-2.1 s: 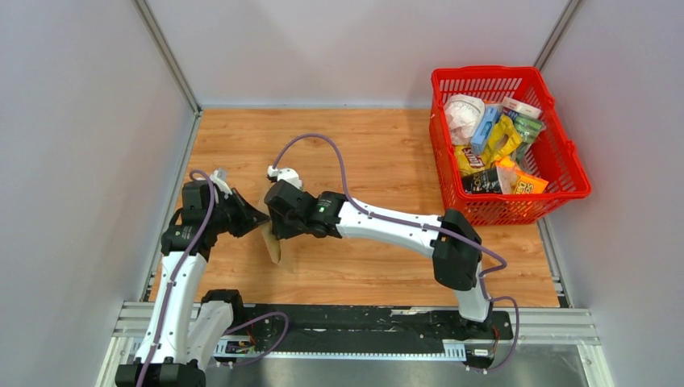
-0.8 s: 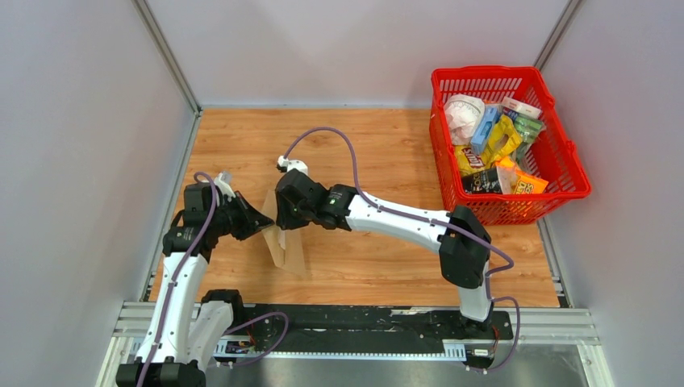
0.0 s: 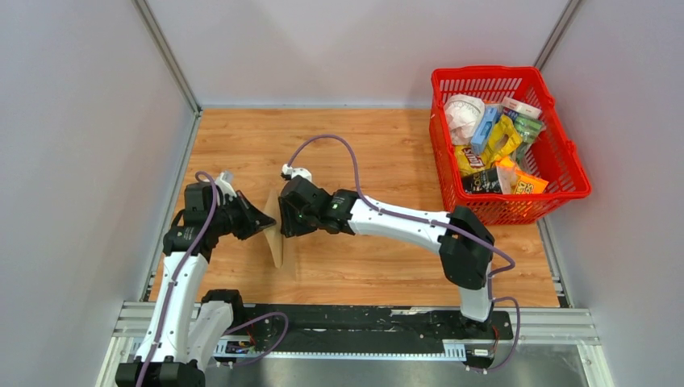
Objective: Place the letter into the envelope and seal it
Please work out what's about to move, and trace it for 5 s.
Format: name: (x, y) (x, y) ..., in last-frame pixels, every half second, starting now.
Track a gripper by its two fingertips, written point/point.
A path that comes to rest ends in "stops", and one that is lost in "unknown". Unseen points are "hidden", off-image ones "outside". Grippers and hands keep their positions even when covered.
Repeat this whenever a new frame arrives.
tan envelope: (278, 233) (321, 233) (328, 246) stops
green and white glue stick: hidden (298, 193) (298, 193) (298, 193) (298, 193) (298, 193) (298, 193) (297, 191) (323, 179) (327, 190) (327, 189)
small white glue cap: hidden (299, 183) (299, 183) (299, 183) (299, 183) hidden hidden hidden (326, 166) (330, 177) (330, 176)
robot's left gripper: (274, 221)/(274, 221) (309, 220)/(309, 220) (310, 235)/(310, 235) (296, 235)/(309, 231) (287, 197)/(298, 195) (291, 194)/(303, 193) (293, 196)/(303, 197) (299, 195)/(299, 195) (325, 183)/(325, 183) (329, 193)/(329, 193) (329, 191)/(329, 191)
robot's right gripper: (284, 229)/(293, 226) (345, 184)/(356, 184) (345, 213)/(355, 212) (339, 225)/(348, 225) (353, 208)/(363, 208) (362, 201)/(372, 202) (363, 199)/(374, 200) (365, 200)/(375, 201) (360, 159)/(371, 161) (323, 162)/(339, 163) (324, 166)/(339, 167)

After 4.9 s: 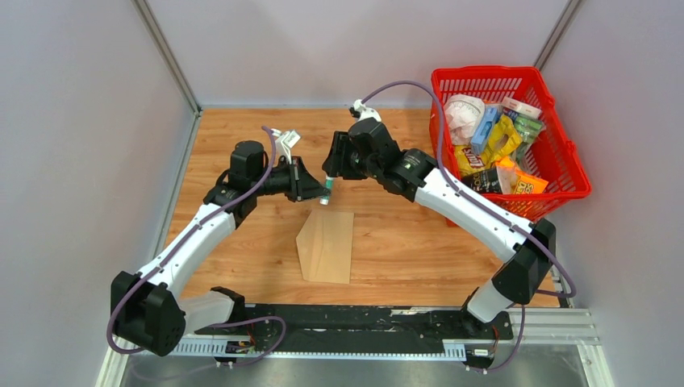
green and white glue stick: (327, 189) (327, 188) (327, 189) (328, 193) (329, 201) (331, 208) (329, 212) (327, 212) (327, 212) (327, 212) (329, 206)
small white glue cap: (330, 176) hidden hidden hidden hidden hidden hidden (372, 199) stops
robot's left gripper: (329, 191)/(329, 191) (329, 190)/(329, 190) (329, 193)/(329, 193) (330, 193)/(330, 193) (332, 196)/(332, 196) (336, 202)/(336, 202) (331, 218)/(331, 218) (329, 215)/(329, 215) (328, 214)/(328, 214) (328, 214)/(328, 214) (330, 209)/(330, 209)
robot's right gripper: (325, 166)/(340, 167) (325, 169)/(335, 169) (326, 171)/(332, 171) (328, 171)/(334, 171) (332, 174)/(337, 174) (337, 178)/(343, 179) (355, 164)/(361, 164) (369, 193)/(376, 193) (372, 198)/(382, 198) (371, 195)/(382, 195) (361, 168)/(375, 170)

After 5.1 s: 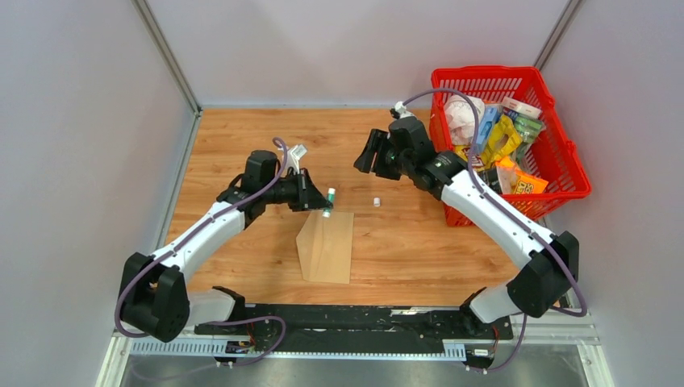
green and white glue stick: (329, 203) (326, 189) (322, 180) (320, 176) (320, 174) (321, 173) hidden hidden hidden hidden hidden
robot's left gripper: (331, 205)/(331, 205) (328, 187)/(328, 187) (324, 182)/(324, 182) (323, 177)/(323, 177) (324, 174)/(324, 174) (322, 176)/(325, 173) (321, 177)/(325, 174) (322, 177)/(327, 174) (320, 175)/(323, 174) (315, 166)/(318, 164) (314, 164)/(317, 162)
robot's right gripper: (355, 165)/(372, 169) (338, 195)/(353, 196) (317, 190)/(332, 189) (315, 188)/(328, 187) (317, 185)/(323, 185) (318, 186)/(323, 185) (316, 188)/(321, 187) (314, 194)/(318, 192) (311, 192)/(323, 188) (304, 179)/(314, 174) (306, 175)/(312, 173)

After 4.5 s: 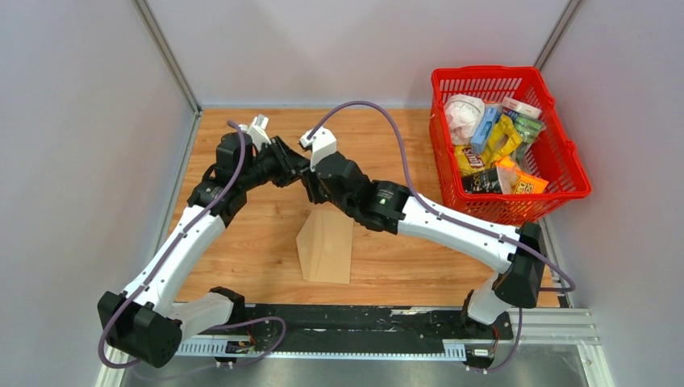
robot's left gripper: (315, 167)/(318, 165) (315, 163)/(318, 161) (316, 162)/(319, 161) (313, 159)/(316, 158) (312, 159)/(315, 157) (318, 156)/(320, 156) (311, 153)/(314, 153) (307, 156)/(310, 155) (308, 156)/(312, 154) (324, 153)/(326, 154) (315, 145)/(318, 145)

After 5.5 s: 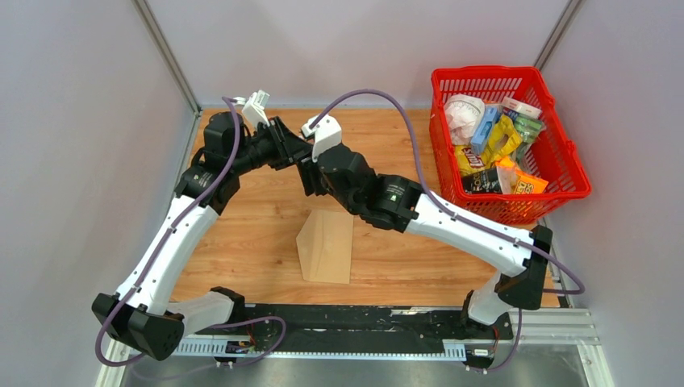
green and white glue stick: hidden hidden (314, 158) (312, 159) (312, 159) hidden (308, 149) (312, 152) (307, 148) (303, 143) hidden
robot's left gripper: (314, 149)/(317, 148) (315, 149)/(318, 148) (326, 155)/(328, 155) (325, 155)/(326, 158) (316, 140)/(319, 139) (312, 143)/(315, 142) (314, 143)/(317, 142) (326, 148)/(328, 149) (322, 144)/(324, 145) (312, 140)/(315, 138) (313, 141)/(316, 139)
robot's right gripper: (301, 170)/(320, 160) (310, 168)/(315, 166) (313, 177)/(316, 175) (304, 181)/(306, 178) (305, 178)/(325, 166) (295, 170)/(318, 159) (308, 162)/(312, 160) (309, 171)/(310, 169) (303, 181)/(316, 169) (292, 166)/(316, 152) (307, 161)/(313, 158)

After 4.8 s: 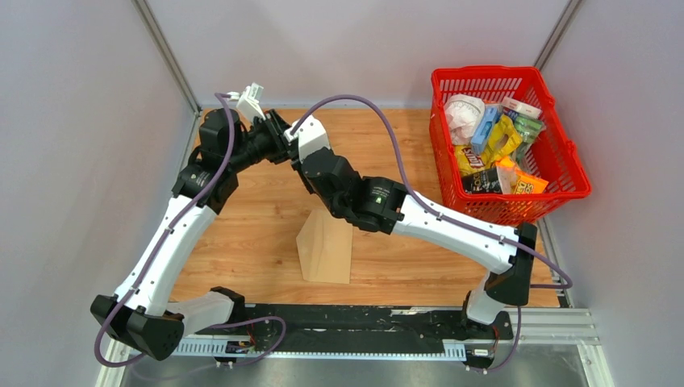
green and white glue stick: hidden (316, 152) (307, 153) (307, 154) (309, 155) (310, 155) (312, 154) (311, 153) (310, 152) (323, 152) (374, 149)
robot's left gripper: (312, 140)/(316, 139) (322, 148)/(325, 147) (314, 148)/(317, 147) (313, 150)/(315, 147) (313, 149)/(314, 145) (316, 148)/(316, 144) (318, 148)/(318, 144) (319, 146)/(319, 142) (319, 146)/(319, 142) (322, 150)/(322, 138) (320, 154)/(329, 150)
robot's right gripper: (305, 162)/(314, 157) (318, 168)/(321, 166) (327, 158)/(339, 152) (314, 179)/(330, 167) (311, 171)/(330, 159) (307, 168)/(325, 157) (310, 161)/(326, 152) (305, 157)/(317, 150) (307, 155)/(313, 152) (321, 158)/(328, 155) (370, 150)/(377, 149)

